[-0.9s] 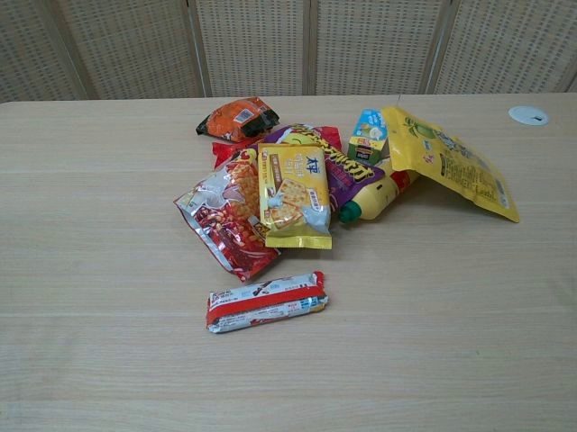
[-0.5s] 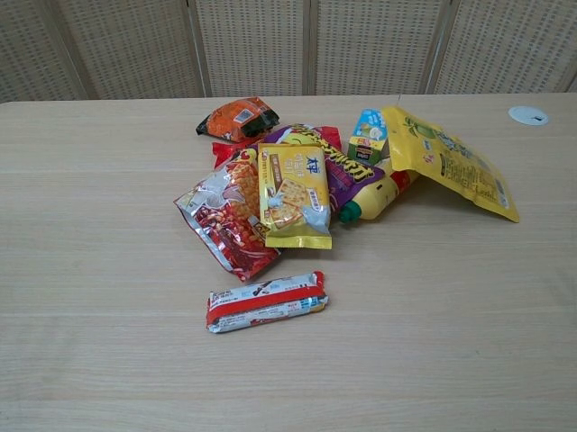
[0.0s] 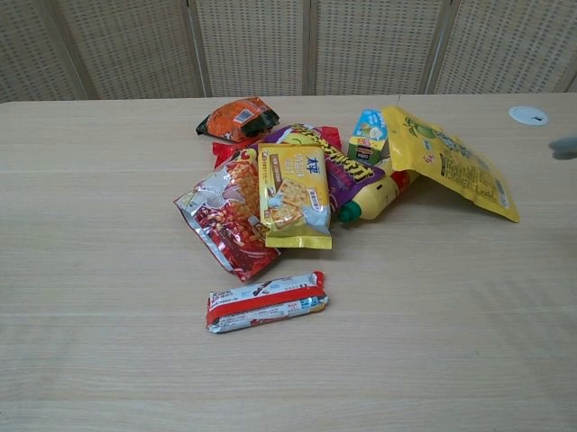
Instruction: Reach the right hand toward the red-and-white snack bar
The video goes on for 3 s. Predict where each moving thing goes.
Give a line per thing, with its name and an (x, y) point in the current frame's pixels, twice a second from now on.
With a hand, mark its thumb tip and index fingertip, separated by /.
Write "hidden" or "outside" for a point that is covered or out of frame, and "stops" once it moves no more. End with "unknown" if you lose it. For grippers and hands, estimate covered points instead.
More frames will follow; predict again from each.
red-and-white snack bar: (267, 302) (267, 302) (267, 302) (267, 302) (268, 308) (284, 330) (274, 291)
robot hand: (575, 293)/(551, 146) (471, 365)/(402, 225) (373, 388)/(297, 263) (325, 372)/(261, 262) (304, 361)/(257, 283) (295, 358)/(276, 311) (291, 321)/(272, 268)

